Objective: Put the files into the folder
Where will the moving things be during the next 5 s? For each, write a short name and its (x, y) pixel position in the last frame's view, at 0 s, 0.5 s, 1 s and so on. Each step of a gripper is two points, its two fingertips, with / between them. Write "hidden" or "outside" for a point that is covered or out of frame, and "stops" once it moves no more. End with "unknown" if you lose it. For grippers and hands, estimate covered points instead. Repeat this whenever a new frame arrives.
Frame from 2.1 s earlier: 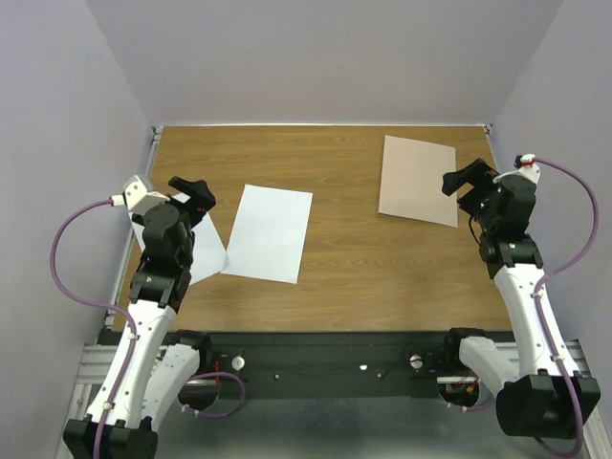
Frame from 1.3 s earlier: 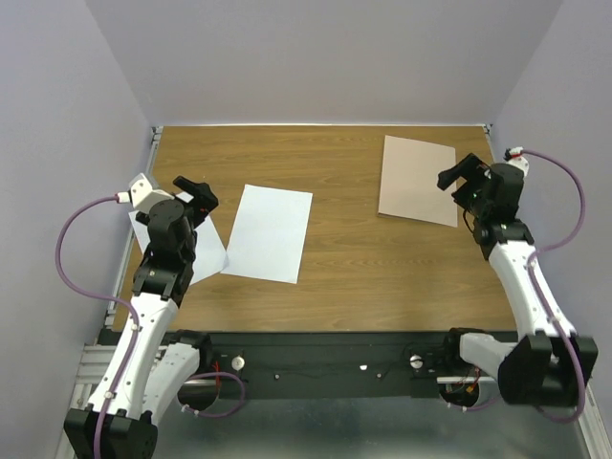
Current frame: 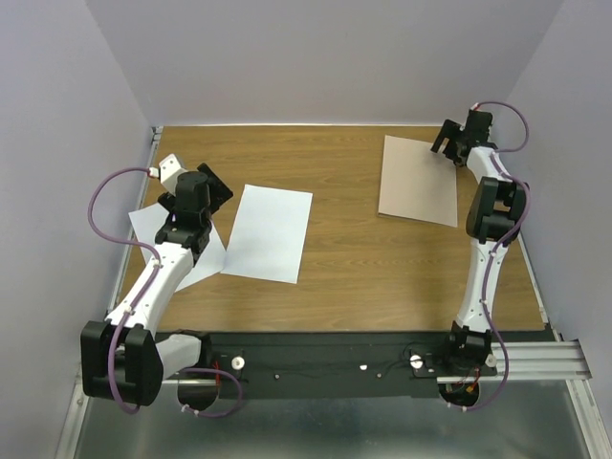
tan folder: (419, 181) (407, 185) (382, 198) (361, 210) stops
robot's left gripper: (194, 202)/(219, 183) (193, 202)/(218, 183) (190, 200)/(215, 180) (191, 202)/(217, 184) (194, 200)/(221, 183) (251, 107)/(288, 110) (346, 151)/(362, 184) (360, 228)/(358, 259) (355, 236)/(351, 266) (348, 230)/(345, 258) (348, 235)/(345, 255)
robot's right gripper: (430, 150)/(453, 159) (415, 159)/(438, 163) (389, 177)/(413, 179) (373, 196)/(397, 195) (367, 191)/(391, 189) (400, 152)/(429, 160) (429, 195)/(456, 212) (429, 200)/(456, 217) stops

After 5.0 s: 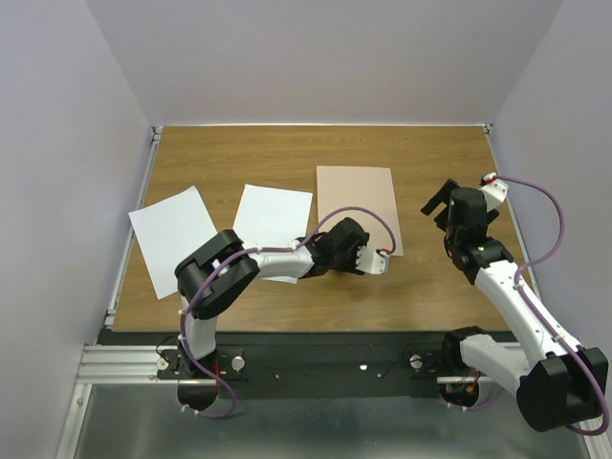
tan folder: (359, 210) (360, 206) (362, 206) (364, 207) (367, 208) (387, 204) (370, 210) (355, 220) (336, 230) (333, 235) (333, 235)
robot's left gripper: (348, 235)/(345, 255) (347, 246)/(347, 246) (353, 240)/(353, 240) (357, 241)/(357, 241) (357, 241)/(358, 247) (386, 154)/(402, 189) (292, 117)/(333, 119) (210, 208)/(239, 191) (197, 223)/(225, 203) (200, 228)/(229, 209) (250, 210)/(280, 198)
robot's right gripper: (434, 200)/(460, 218) (433, 201)/(460, 220) (416, 210)/(439, 229) (388, 220)/(404, 238) (387, 219)/(387, 219) (408, 200)/(408, 200) (370, 214)/(370, 214) (318, 253)/(326, 249) (266, 296)/(294, 276) (289, 250)/(321, 242) (348, 203)/(375, 209)

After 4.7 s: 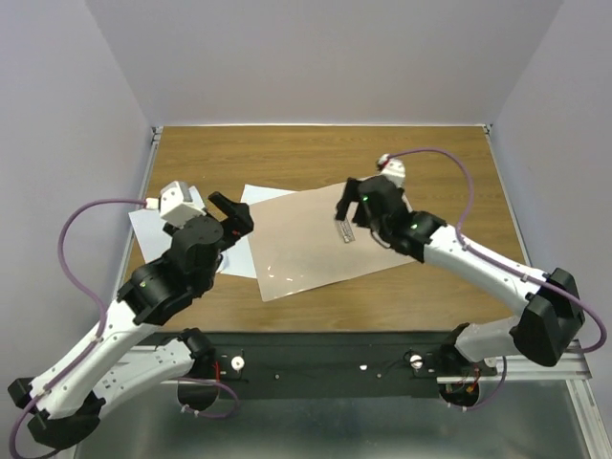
tan folder: (333, 235) (333, 235) (333, 235) (330, 239) (323, 246) stops
robot's left gripper: (215, 222)/(245, 205) (258, 212)/(288, 202) (261, 218)/(289, 209) (263, 218)/(290, 209) (265, 221)/(292, 213) (290, 224)/(318, 221) (310, 232)/(326, 232) (316, 236)/(327, 236) (319, 234)/(326, 234) (324, 233)/(326, 233) (326, 234)/(326, 234)
robot's right gripper: (337, 206)/(367, 211) (339, 209)/(365, 215) (326, 217)/(349, 221) (324, 222)/(346, 225) (315, 239)/(339, 243) (376, 199)/(403, 213) (392, 226)/(420, 240) (393, 229)/(421, 243) (393, 229)/(421, 243) (393, 232)/(421, 245) (389, 235)/(418, 247)

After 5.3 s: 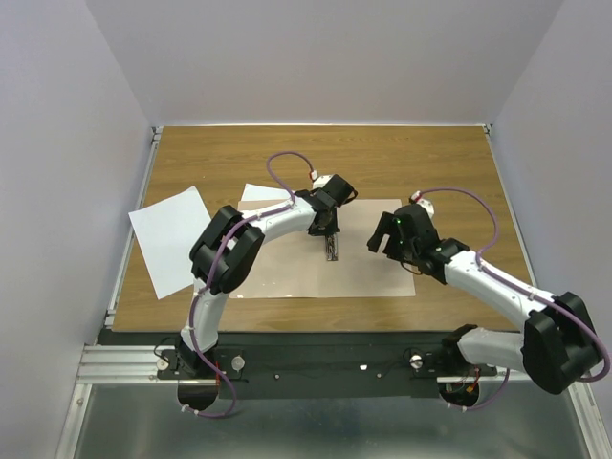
tan folder: (321, 249) (324, 249) (326, 249) (326, 249) (327, 249) (327, 244) (327, 243) (329, 242) (331, 240) (334, 238) (335, 234)
robot's left gripper: (326, 234)/(326, 234) (328, 235)/(328, 235) (330, 235)/(330, 235) (330, 235)/(330, 235) (329, 235)/(329, 235) (329, 231)/(329, 231) (330, 228)/(330, 228) (330, 228)/(330, 228) (332, 227)/(332, 227) (334, 225)/(334, 225) (336, 221)/(336, 221)
robot's right gripper: (369, 242)/(394, 251) (344, 251)/(358, 254) (335, 255)/(343, 256) (336, 256)/(340, 257) (338, 256)/(338, 256) (339, 254)/(339, 254) (339, 252)/(339, 252) (339, 250)/(340, 251) (341, 249)/(342, 249) (345, 248)/(345, 248) (348, 245)/(348, 245)

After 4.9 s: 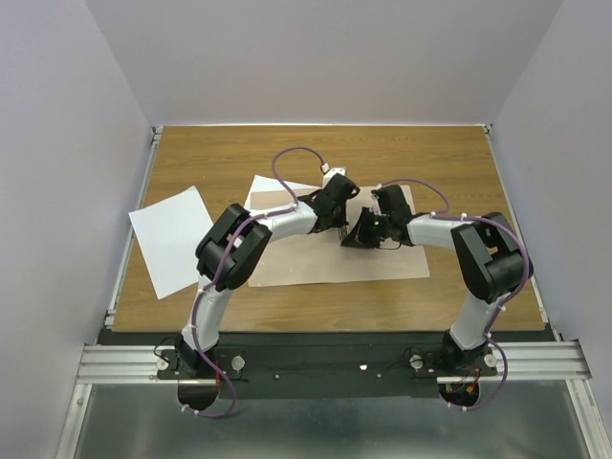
tan folder: (335, 234) (340, 231) (336, 236) (317, 234) (312, 236) (308, 237) stops
white paper sheet: (276, 225) (276, 225) (276, 225) (265, 220) (263, 221) stops
robot's left gripper: (335, 221)/(335, 221) (340, 218)/(340, 218) (337, 220)/(337, 220) (320, 220)/(320, 220) (314, 209)/(316, 209) (298, 238)/(313, 238) (314, 242)/(314, 242) (311, 211)/(311, 211) (295, 233)/(295, 233) (320, 229)/(320, 229) (322, 213)/(322, 213)
robot's right gripper: (347, 247)/(347, 247) (359, 230)/(359, 230) (357, 224)/(361, 225) (362, 208)/(378, 216) (369, 251)/(386, 259) (369, 248)/(385, 257) (368, 246)/(384, 254) stops

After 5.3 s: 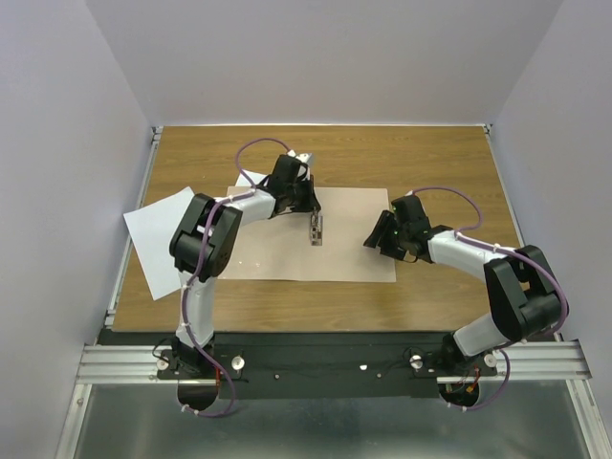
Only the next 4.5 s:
tan folder: (306, 233) (306, 232) (319, 235) (327, 237) stops
white paper sheet: (260, 220) (260, 220) (270, 227) (276, 227) (280, 228) (280, 228) (281, 228) (278, 224) (272, 204) (267, 191)
robot's left gripper: (320, 207)/(320, 207) (321, 199)/(321, 199) (288, 176)/(303, 175) (234, 190)/(252, 185) (237, 174)/(253, 174) (246, 181)/(260, 182) (257, 186)/(258, 187) (245, 187)/(245, 187) (239, 164)/(239, 164) (242, 164)/(242, 164)
robot's right gripper: (367, 244)/(382, 251) (367, 242)/(382, 250) (385, 234)/(399, 244) (396, 234)/(409, 244) (396, 235)/(410, 245) (397, 237)/(410, 246) (396, 239)/(409, 248) (394, 241)/(409, 250) (372, 213)/(392, 219) (300, 214)/(321, 205)

